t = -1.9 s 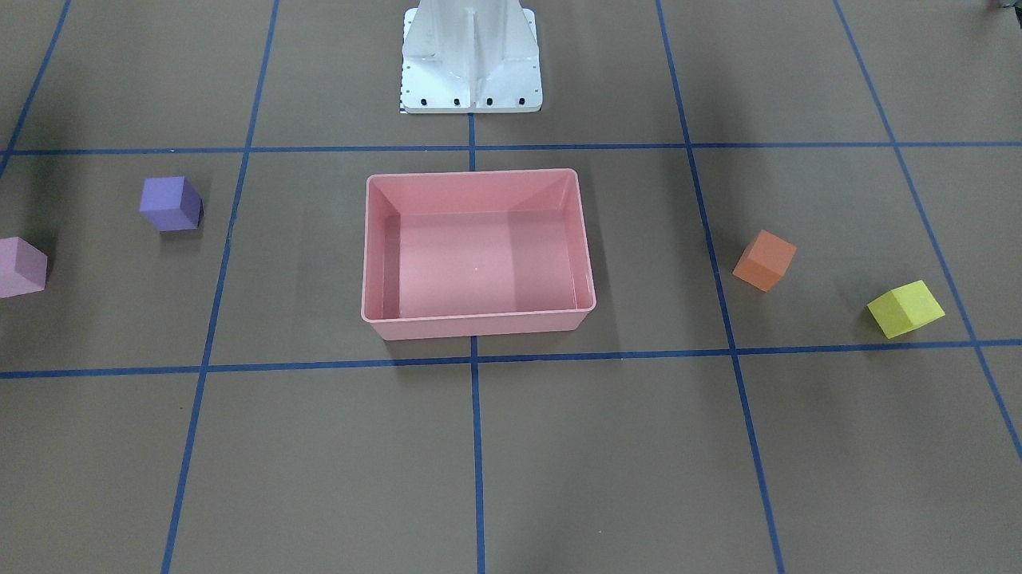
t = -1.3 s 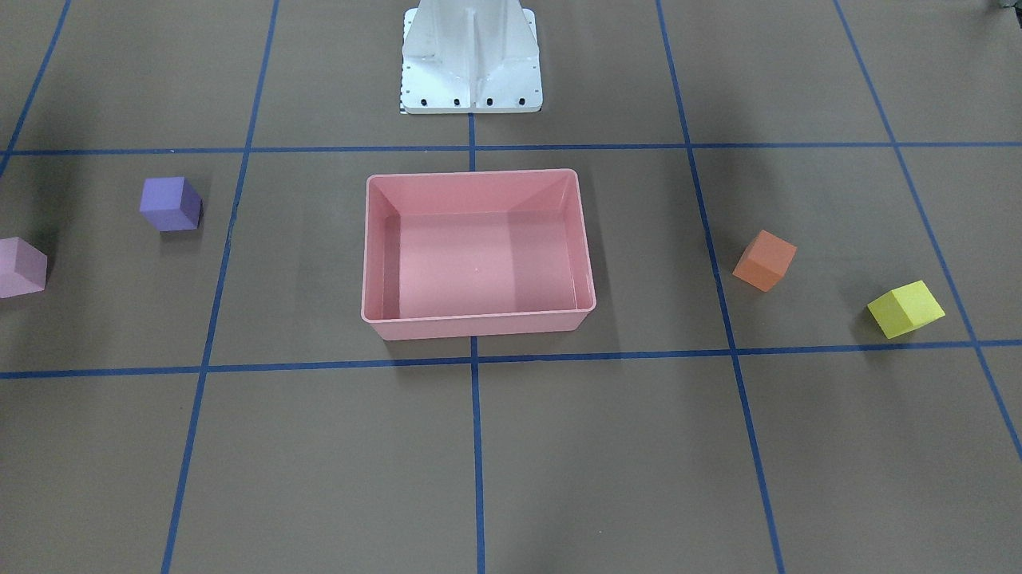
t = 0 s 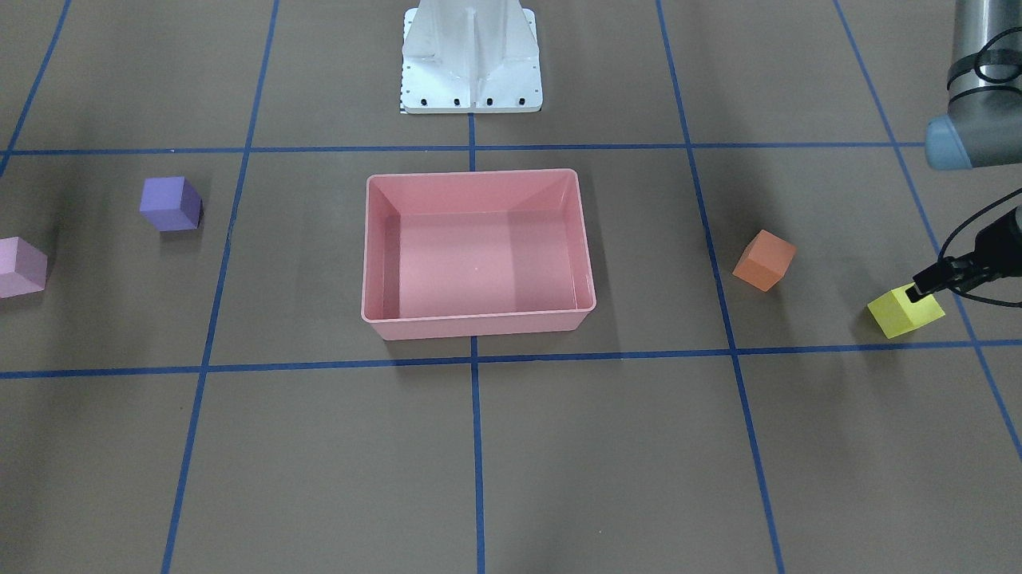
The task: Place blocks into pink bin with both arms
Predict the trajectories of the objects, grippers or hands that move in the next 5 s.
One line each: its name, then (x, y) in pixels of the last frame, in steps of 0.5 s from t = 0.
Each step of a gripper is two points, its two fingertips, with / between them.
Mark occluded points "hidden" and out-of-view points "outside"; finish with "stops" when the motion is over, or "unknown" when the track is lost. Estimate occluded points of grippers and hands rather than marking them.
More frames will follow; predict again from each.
yellow block: (905, 309) (905, 309) (899, 309) (882, 307) (828, 298) (659, 265) (544, 246) (520, 251) (496, 257) stops
robot's left gripper: (962, 288)/(913, 296) (942, 303)/(894, 312) (929, 307)/(882, 314) (905, 310)/(873, 313) (857, 304)/(823, 306) (668, 264)/(632, 268) (544, 234)/(503, 238) (630, 222)/(571, 222) (872, 268)/(807, 252) (957, 288)/(889, 267) (960, 288)/(892, 267)
robot's right gripper: outside outside outside outside outside outside outside (83, 230)/(11, 237) (153, 210)/(90, 215) (182, 199)/(124, 204) (190, 196)/(133, 199)

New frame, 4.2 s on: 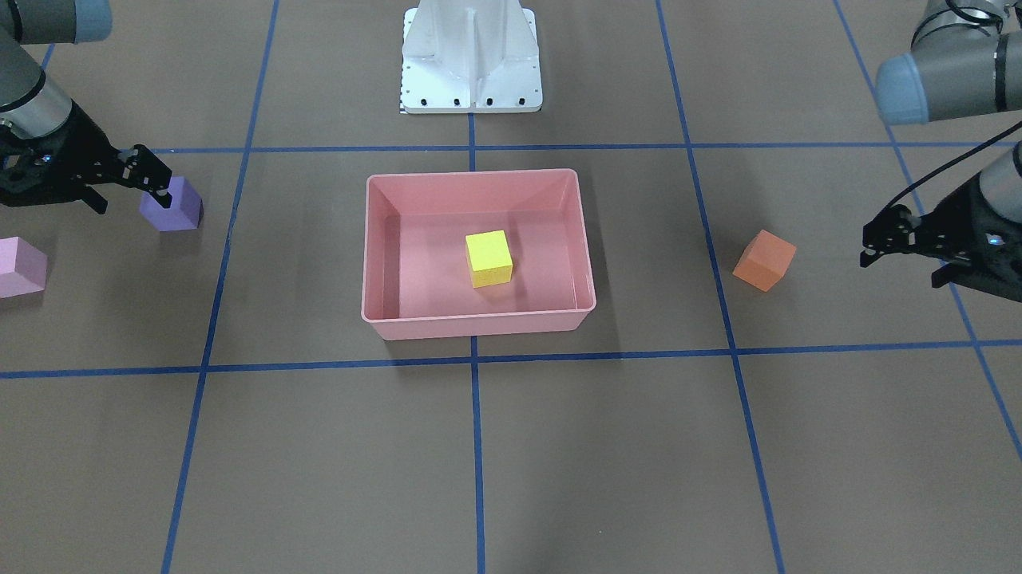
purple block: (169, 204) (169, 204) (169, 204) (172, 205) (219, 219) (292, 231) (397, 242) (422, 256) (429, 271) (436, 284) (436, 284)
robot's left gripper: (924, 281)/(857, 261) (959, 288)/(892, 267) (960, 287)/(892, 266) (960, 286)/(893, 265) (959, 285)/(892, 265) (956, 286)/(890, 266) (939, 306)/(875, 288) (856, 294)/(799, 281) (803, 267)/(748, 250) (797, 271)/(746, 243) (802, 273)/(754, 243)
robot's right gripper: (166, 206)/(105, 211) (184, 197)/(126, 201) (195, 197)/(138, 199) (199, 206)/(151, 207) (242, 220)/(205, 224) (357, 233)/(318, 237) (436, 241)/(396, 242) (432, 239)/(371, 236) (328, 257)/(257, 262) (280, 262)/(206, 271) (271, 263)/(198, 272)

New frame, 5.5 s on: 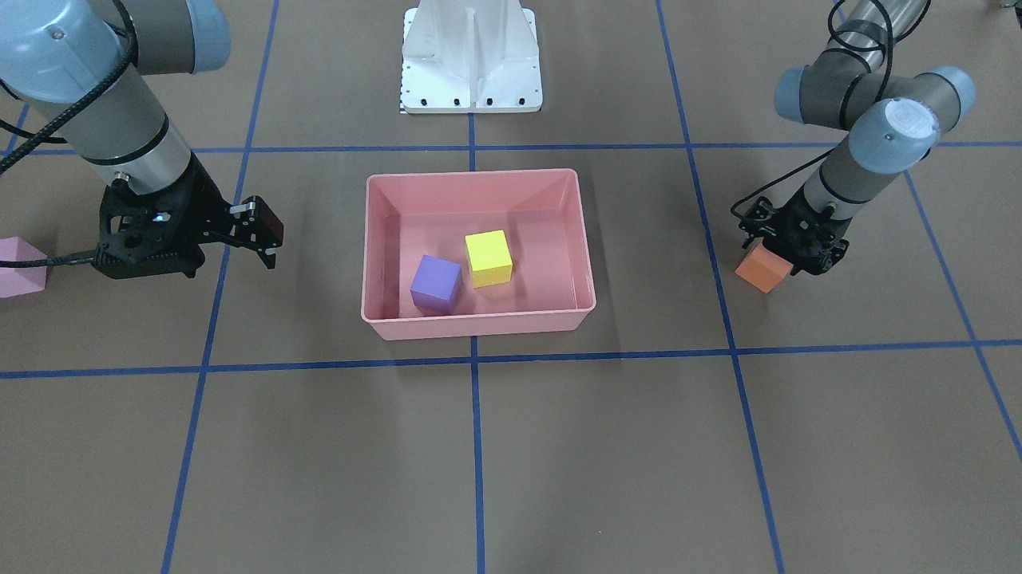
orange block: (766, 263) (745, 245) (687, 233) (611, 224) (542, 246) (521, 250) (519, 244) stops
light pink block: (18, 266) (18, 266) (18, 266) (18, 266) (18, 266) (18, 266) (18, 266) (18, 266) (19, 267) (20, 267) (41, 276)
robot's left gripper: (795, 273)/(749, 247) (759, 253)/(729, 234) (731, 228)/(699, 212) (637, 215)/(601, 207) (598, 221)/(541, 213) (701, 238)/(646, 220) (825, 253)/(770, 229) (839, 254)/(784, 229) stops
robot's right gripper: (270, 264)/(197, 273) (258, 266)/(185, 276) (176, 270)/(99, 285) (73, 260)/outside (25, 237)/outside outside outside (7, 256)/outside (28, 257)/outside (36, 258)/outside (41, 265)/outside

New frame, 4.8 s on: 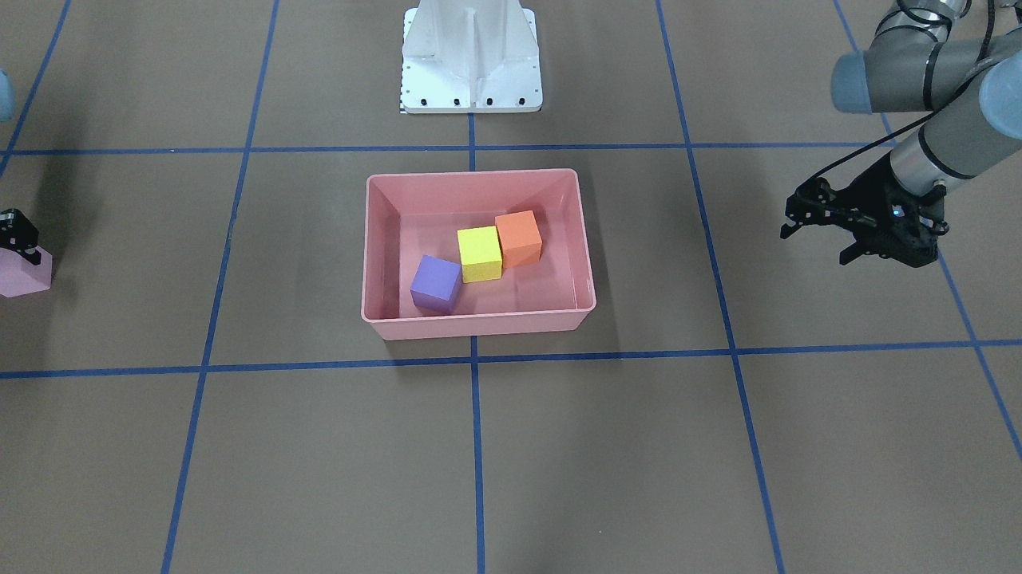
light pink block: (21, 268) (79, 291) (167, 295) (302, 270) (404, 253) (402, 257) stops
robot's left gripper: (838, 260)/(784, 236) (838, 261)/(784, 236) (842, 261)/(787, 237) (842, 262)/(787, 238) (842, 262)/(787, 239) (844, 262)/(789, 239) (894, 258)/(837, 239) outside/(984, 219) outside outside outside
robot's right gripper: (40, 259)/outside (71, 281)/(32, 290) (185, 298)/(150, 305) (349, 272)/(312, 270) (436, 234)/(377, 229) (412, 221)/(350, 214) (312, 251)/(241, 249) (108, 268)/(21, 280) outside outside outside

